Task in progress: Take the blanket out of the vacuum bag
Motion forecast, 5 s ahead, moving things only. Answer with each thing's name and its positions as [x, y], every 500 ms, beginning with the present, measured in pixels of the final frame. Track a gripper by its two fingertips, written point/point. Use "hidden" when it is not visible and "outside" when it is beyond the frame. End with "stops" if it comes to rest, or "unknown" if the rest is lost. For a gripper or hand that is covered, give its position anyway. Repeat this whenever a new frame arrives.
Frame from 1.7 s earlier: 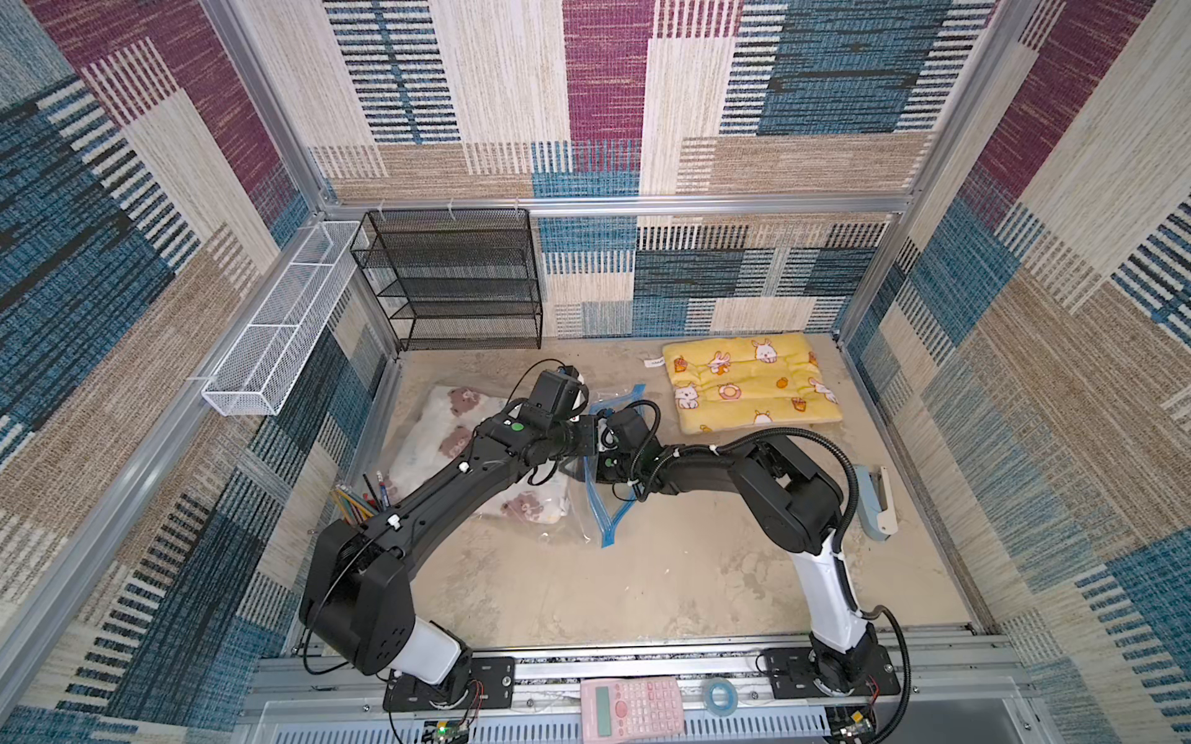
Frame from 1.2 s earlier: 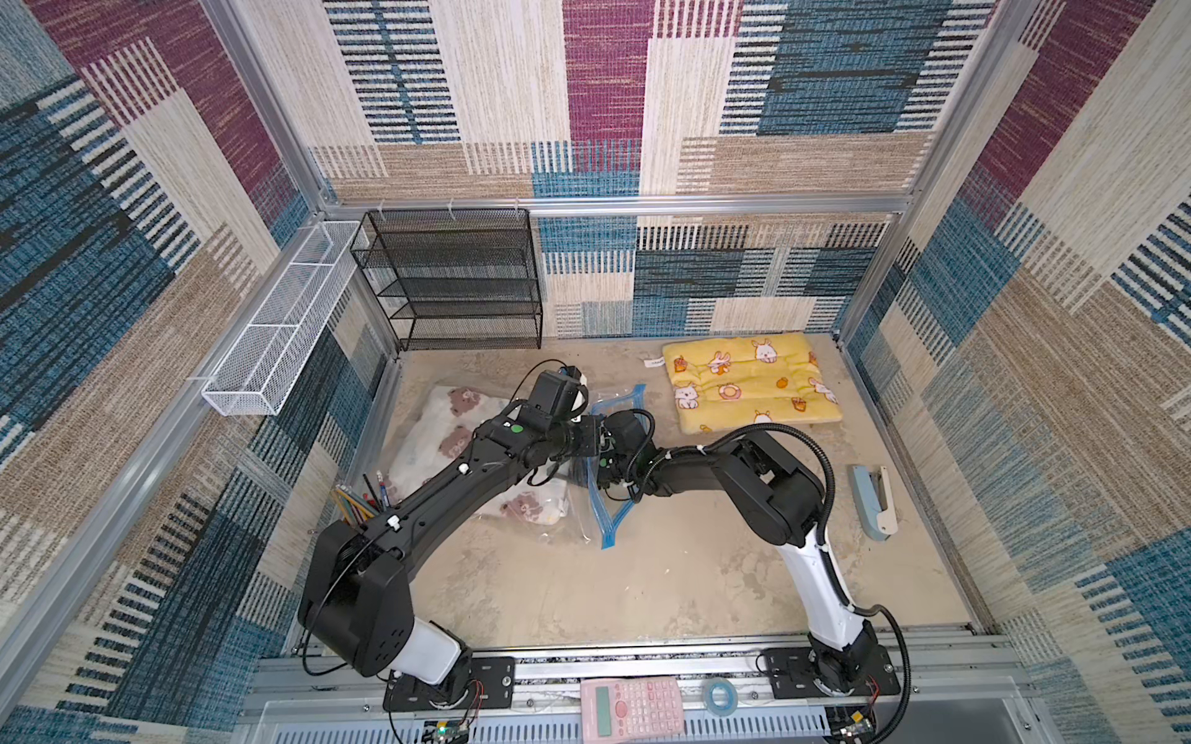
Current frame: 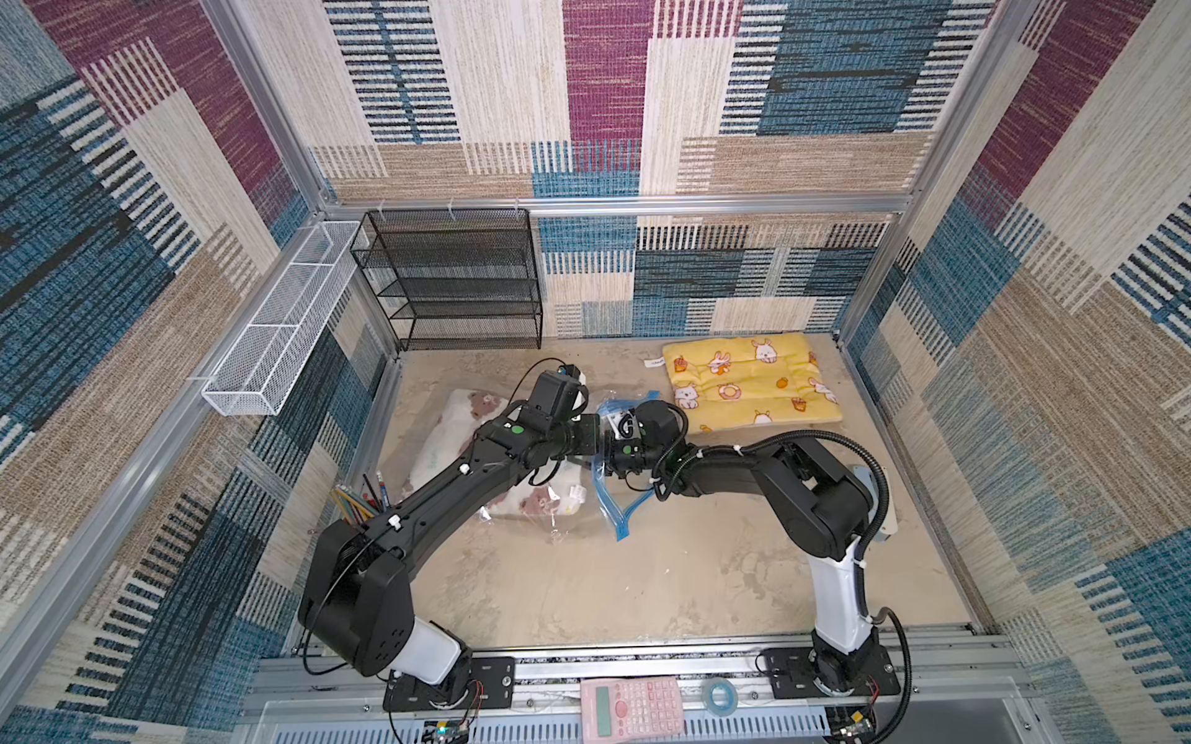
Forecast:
white bear-print blanket: [499, 458] [513, 456] [532, 452] [529, 455] [539, 451] [546, 449] [553, 448] [556, 448] [540, 448] [522, 448] [525, 447]
robot's left gripper: [593, 432]/[594, 432] [593, 433]/[593, 433] [591, 432]/[592, 432] [590, 434]/[592, 434] [590, 434]/[591, 434] [591, 434]/[592, 434] [590, 434]/[592, 434] [590, 434]/[590, 434] [591, 402]/[592, 402] [588, 427]/[589, 427] [590, 427]/[591, 427]
robot's right gripper: [568, 457]/[569, 458] [581, 453]/[581, 454] [603, 446]/[604, 447] [592, 454]/[592, 454] [600, 440]/[600, 440] [604, 439]/[604, 440] [609, 435]/[610, 435] [608, 442]/[609, 442] [583, 443]/[584, 444] [574, 445]/[575, 445] [588, 445]/[589, 445]

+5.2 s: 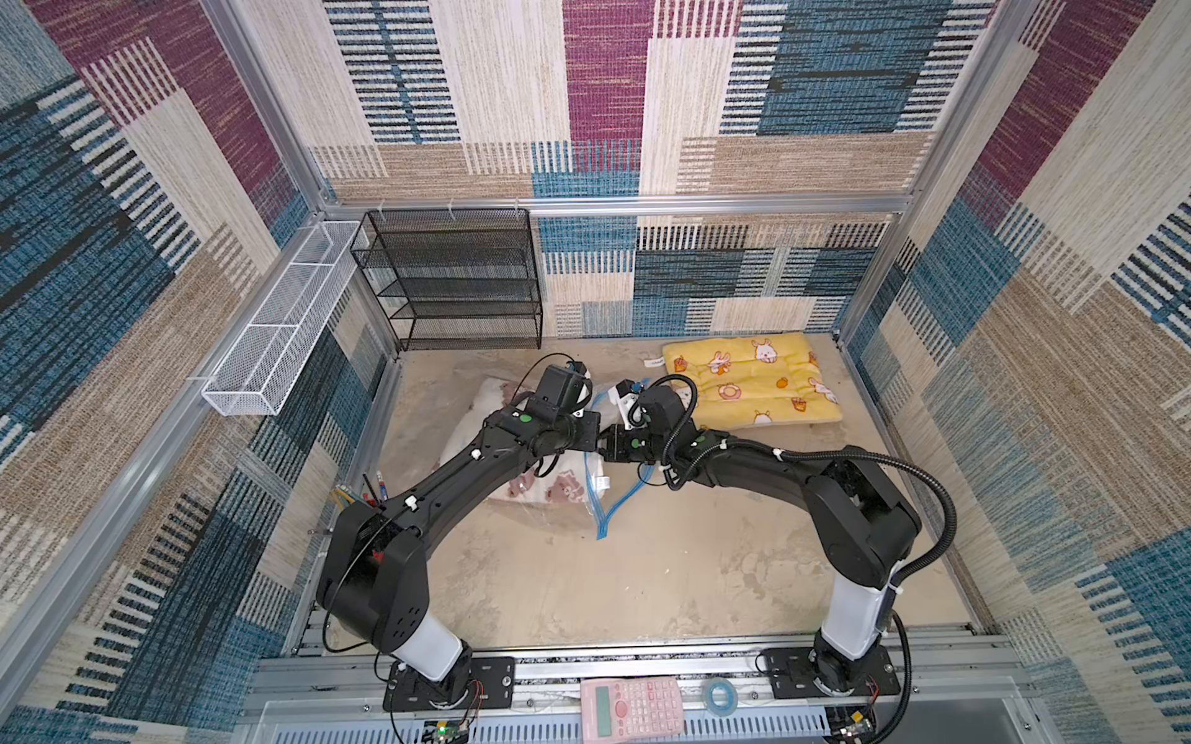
white bear-print blanket: [527, 446] [531, 447] [541, 448] [559, 449] [563, 453] [574, 455] [584, 452] [580, 454] [569, 454] stops
clear vacuum bag with blue zipper: [527, 452] [529, 453] [533, 454] [542, 455] [545, 458] [549, 459] [555, 456] [552, 456] [543, 456] stops
robot's right gripper: [589, 443]/[591, 443] [608, 437]/[609, 438] [605, 444]/[606, 444] [607, 449]/[607, 449] [625, 434]/[626, 434] [612, 451]/[613, 451] [640, 429]/[641, 429] [617, 439]/[618, 439] [607, 439]/[608, 438] [608, 438]/[609, 437] [614, 471]/[614, 470]

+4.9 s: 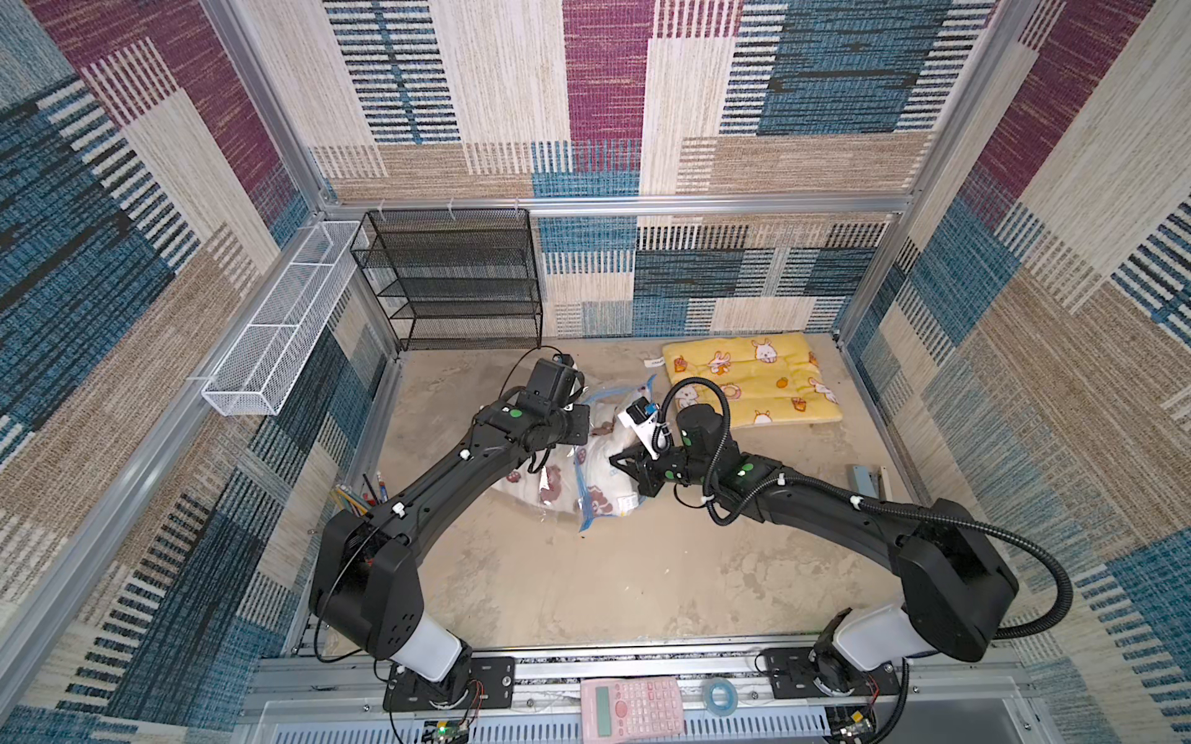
white bear-print blanket: [571, 458] [576, 467] [579, 460] [580, 458] [568, 462] [583, 467] [601, 466] [599, 449] [594, 406] [609, 401] [629, 428]
robot's left gripper: [575, 421]/[576, 421] [575, 421]/[576, 421] [575, 423]/[576, 423] [575, 423]/[576, 423] [580, 425]/[581, 425] [581, 425]/[582, 425] [581, 425]/[582, 425] [585, 420]/[586, 420] [580, 374]/[581, 374] [572, 383]/[573, 383] [562, 401]/[563, 401]
robot's right gripper: [610, 461]/[611, 460] [628, 503]/[629, 503] [621, 467]/[622, 466] [623, 457]/[624, 457] [589, 466]/[589, 465] [601, 492]/[602, 491] [649, 461]/[650, 460] [623, 400]/[624, 399] [589, 347]/[590, 347] [590, 326]/[591, 326] [663, 410]/[665, 410]

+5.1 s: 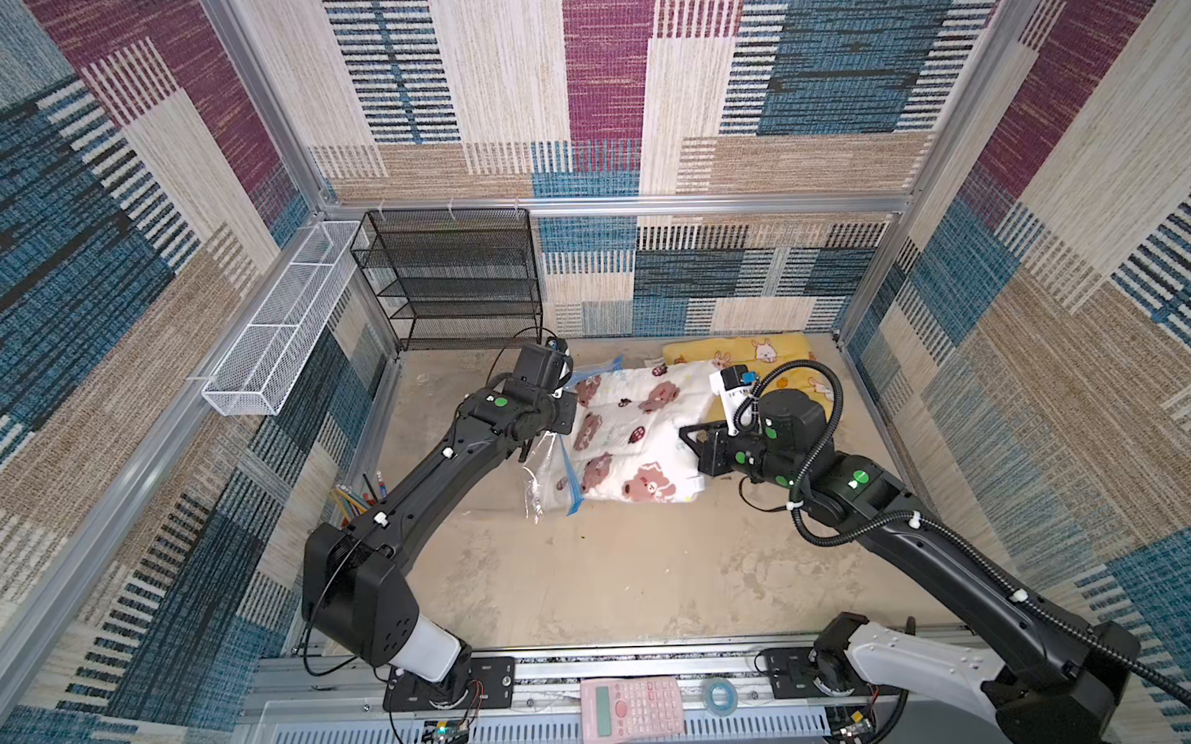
white bear-print blanket: [633, 433] [652, 443] [673, 440] [696, 425] [708, 410] [719, 390] [746, 389] [745, 427] [648, 442] [643, 485] [652, 496]
clear vacuum bag with blue zipper: [521, 445] [524, 448] [529, 449] [532, 450] [532, 450] [533, 448] [535, 441] [524, 433] [492, 423] stops
robot's left gripper: [558, 404]/[559, 404] [549, 409]/[550, 410] [547, 410]/[548, 411] [548, 411]/[549, 411] [548, 411]/[549, 411] [547, 410]/[548, 410] [543, 409]/[544, 410] [530, 404]/[531, 404] [477, 389]/[478, 389] [491, 391]/[493, 391] [497, 392]/[498, 392]
robot's right gripper: [681, 431]/[682, 431] [714, 466]/[716, 466] [746, 459]/[748, 459] [764, 441]/[766, 441] [779, 400]/[780, 400] [782, 389]/[783, 389] [805, 349]/[806, 349] [743, 384]/[745, 383] [668, 393]/[669, 392] [713, 508]/[714, 508] [727, 502]/[751, 504]

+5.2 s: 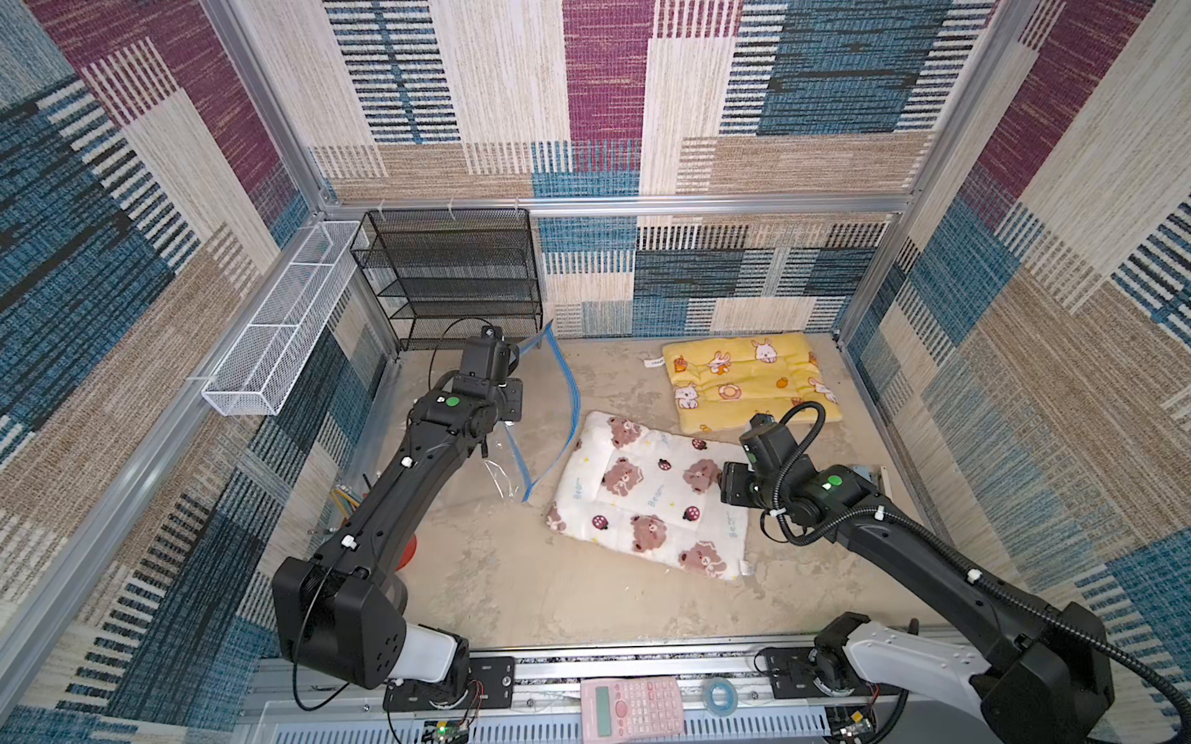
white bear-print blanket: [655, 495] [655, 495] [690, 500] [712, 505] [717, 506] [733, 506] stops
clear vacuum bag with blue zipper: [493, 424] [495, 424] [495, 424] [495, 424] [495, 424] [498, 425] [496, 430] [484, 431] [468, 429] [450, 428] [437, 428]
robot's left gripper: [497, 392]/[498, 392] [499, 392]/[500, 392] [499, 392]/[501, 392] [499, 393]/[500, 393] [499, 393]/[501, 393] [501, 394]/[502, 394] [521, 399]/[532, 399] [467, 409]/[519, 409] [466, 438]/[512, 445] [448, 452]/[491, 451] [443, 446]/[489, 442]
robot's right gripper: [720, 481]/[750, 484] [667, 505]/[683, 507] [694, 511]/[716, 518] [751, 494]/[773, 506] [695, 482]/[711, 488] [720, 491]/[734, 498] [729, 435]/[756, 443] [774, 444]/[822, 451] [780, 437]/[830, 449] [781, 427]/[831, 433] [776, 428]/[825, 433]

